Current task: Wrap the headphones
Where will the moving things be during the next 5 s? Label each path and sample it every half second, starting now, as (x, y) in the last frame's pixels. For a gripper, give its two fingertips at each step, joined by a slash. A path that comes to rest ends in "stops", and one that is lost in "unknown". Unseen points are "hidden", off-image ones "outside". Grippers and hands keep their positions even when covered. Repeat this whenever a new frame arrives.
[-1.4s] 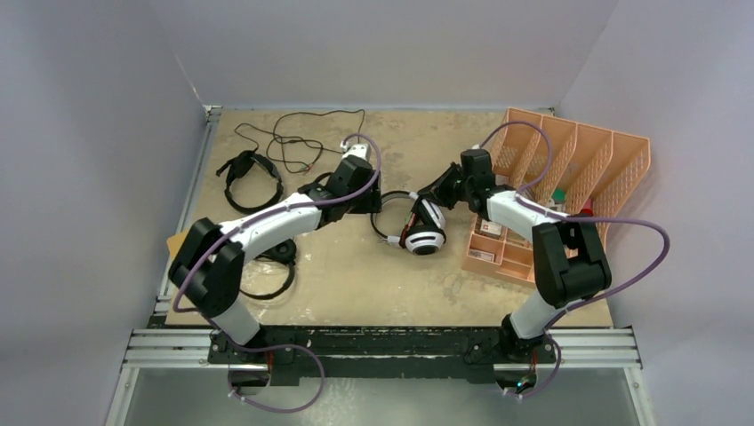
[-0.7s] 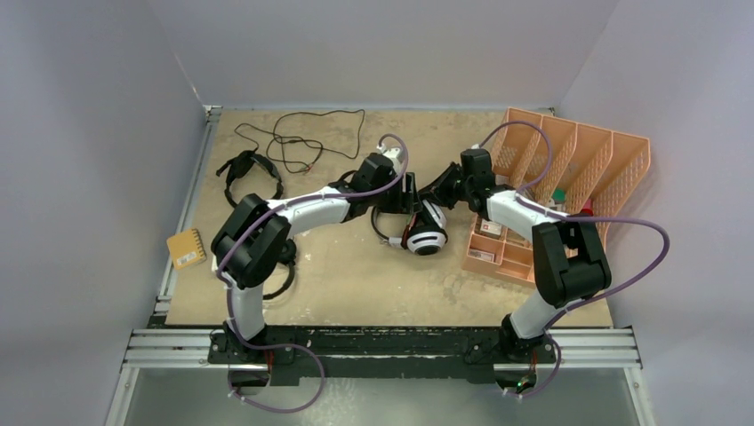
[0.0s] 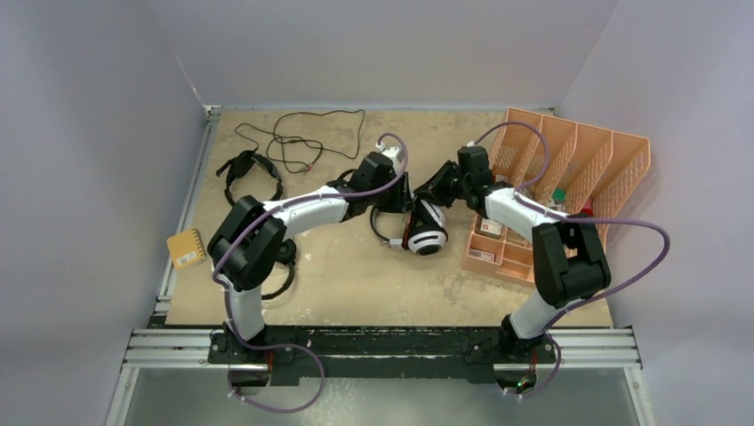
robot's left gripper: (404, 206)/(413, 207) (398, 207)/(401, 207) (400, 214)/(402, 214) (411, 216)/(413, 216) (407, 224)/(409, 224) (407, 226)/(410, 226) (392, 225)/(402, 226) (391, 203)/(407, 208) (408, 199)/(424, 202) (411, 202)/(417, 203) (405, 208)/(406, 209)
robot's right gripper: (416, 191)/(418, 194) (416, 189)/(421, 194) (419, 198)/(436, 198) (424, 219)/(440, 217) stops

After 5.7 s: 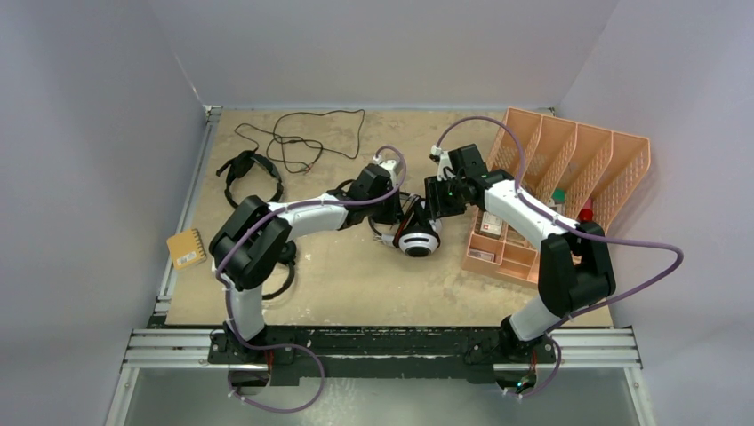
white and black headphones: (406, 226) (406, 226) (406, 226) (406, 226) (406, 226) (406, 226) (407, 226) (427, 231) (431, 232) stops
robot's left gripper: (403, 220)/(405, 220) (398, 218)/(401, 219) (392, 217)/(400, 218) (390, 204)/(404, 207) (385, 190)/(404, 189) (403, 199)/(412, 198) (413, 202)/(414, 202) (435, 213)/(436, 213) (438, 215)/(440, 215) (431, 218)/(438, 218) (425, 210)/(436, 209)
robot's right gripper: (425, 217)/(437, 215) (423, 218)/(437, 215) (420, 216)/(440, 211) (421, 210)/(442, 204) (421, 209)/(444, 204) (418, 215)/(437, 210) (424, 217)/(436, 214) (448, 227)/(462, 225) (450, 228)/(464, 227) (450, 223)/(466, 222) (447, 213)/(471, 210)

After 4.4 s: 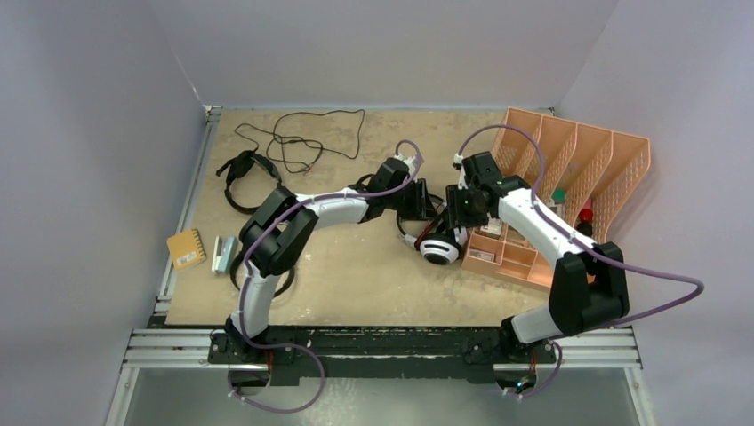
black headset with microphone and long cable: (251, 181) (251, 181) (251, 181) (251, 181) (252, 180) (261, 177) (292, 148) (329, 163) (344, 163) (352, 154) (359, 143)
robot's left gripper: (432, 219)/(439, 218) (426, 212)/(436, 211) (402, 193)/(418, 192) (240, 160)/(260, 150) (270, 190)/(286, 185) (283, 189)/(286, 189) (322, 152)/(326, 152) (359, 192)/(363, 194) (370, 200)/(372, 202) (370, 200)/(373, 203) (344, 161)/(366, 160)
robot's right gripper: (450, 226)/(465, 225) (448, 213)/(469, 211) (446, 205)/(473, 200) (435, 197)/(460, 190) (429, 201)/(453, 194) (429, 198)/(454, 191) (424, 190)/(451, 188) (409, 136)/(427, 139) (375, 176)/(386, 182) (368, 180)/(369, 181) (377, 156)/(378, 157)

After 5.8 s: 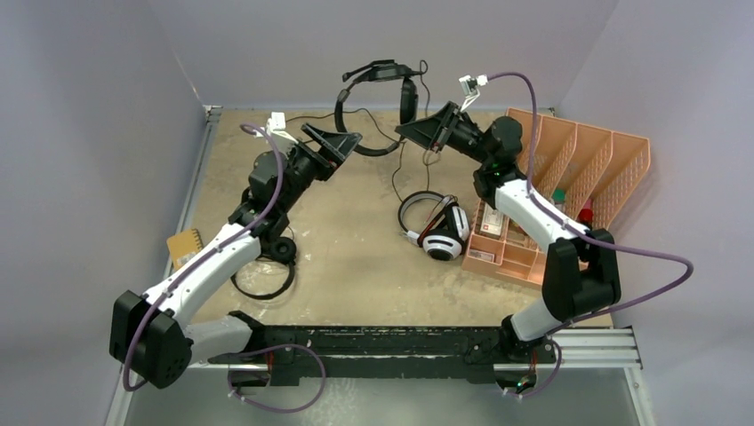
black headset with microphone and long cable: (376, 107) (366, 104) (327, 116) (299, 110) (296, 111) (305, 106) (319, 111) (326, 112) stops
robot's left gripper: (345, 150)/(358, 135) (356, 134)/(358, 130) (305, 126)/(306, 124) (289, 134)/(291, 132) (281, 139)/(283, 137) (296, 135)/(298, 133) (306, 138)/(309, 136) (294, 143)/(305, 132) (301, 139)/(308, 128) (311, 131)/(314, 126) (301, 134)/(305, 129)
robot's right gripper: (396, 128)/(397, 127) (381, 128)/(383, 127) (388, 157)/(405, 151) (397, 143)/(415, 129) (350, 152)/(365, 146) (324, 148)/(334, 147) (327, 138)/(337, 135) (337, 143)/(340, 143) (344, 140)/(346, 140) (345, 136)/(347, 136) (366, 161)/(383, 154)

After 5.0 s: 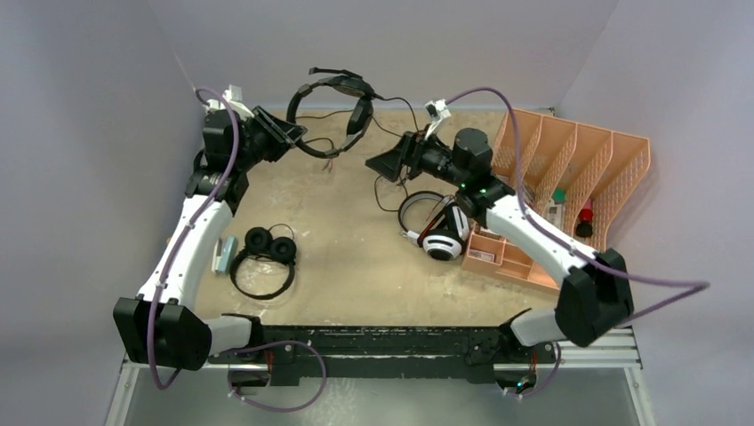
black headset with microphone and long cable: (331, 112) (324, 85) (323, 50) (318, 83) (305, 114) (328, 143) (345, 164) (359, 168) (365, 153) (356, 108) (349, 80)
robot's left gripper: (301, 134)/(305, 129) (290, 105)/(294, 100) (290, 69)/(294, 64) (289, 76)/(292, 73) (264, 126)/(268, 124) (285, 150)/(290, 149) (307, 157)/(311, 158) (326, 157)/(330, 158) (326, 149)/(330, 149) (314, 108)/(317, 107) (306, 90)/(310, 88)
robot's right gripper: (367, 162)/(385, 154) (405, 154)/(428, 144) (399, 131)/(419, 122) (412, 110)/(412, 110) (438, 71)/(438, 71) (393, 79)/(393, 79) (367, 80)/(367, 80) (366, 79)/(366, 79) (384, 99)/(384, 99) (369, 112)/(376, 108) (361, 125)/(374, 119)

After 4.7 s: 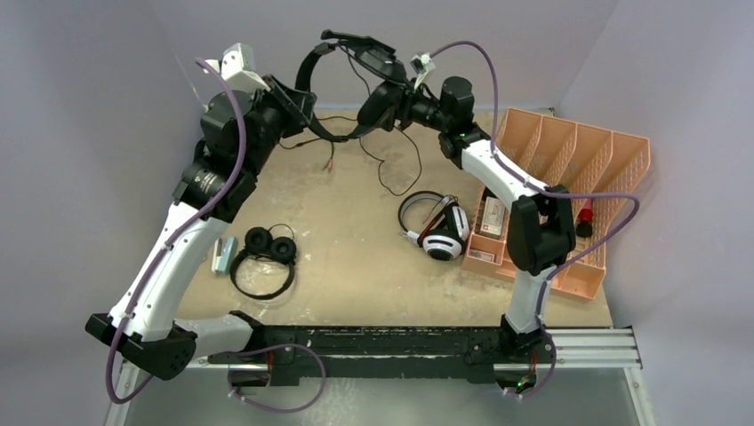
black headset with microphone and long cable: (351, 87) (348, 75) (346, 66) (344, 60) (345, 53) (344, 48) (342, 41) (291, 14) (265, 23) (290, 92) (332, 167)
robot's left gripper: (310, 96)/(313, 94) (304, 85)/(308, 83) (303, 83)/(307, 80) (300, 73)/(304, 70) (303, 65)/(307, 63) (302, 62)/(305, 60) (301, 57)/(305, 55) (258, 37)/(262, 34) (230, 51)/(233, 47) (249, 111)/(252, 110) (291, 169)/(295, 169)
robot's right gripper: (364, 115)/(375, 109) (361, 130)/(375, 123) (375, 145)/(390, 137) (372, 149)/(385, 133) (355, 156)/(366, 137) (361, 155)/(370, 142) (353, 149)/(353, 149) (362, 175)/(362, 175) (342, 200)/(342, 200) (345, 137)/(345, 137) (348, 91)/(348, 91)

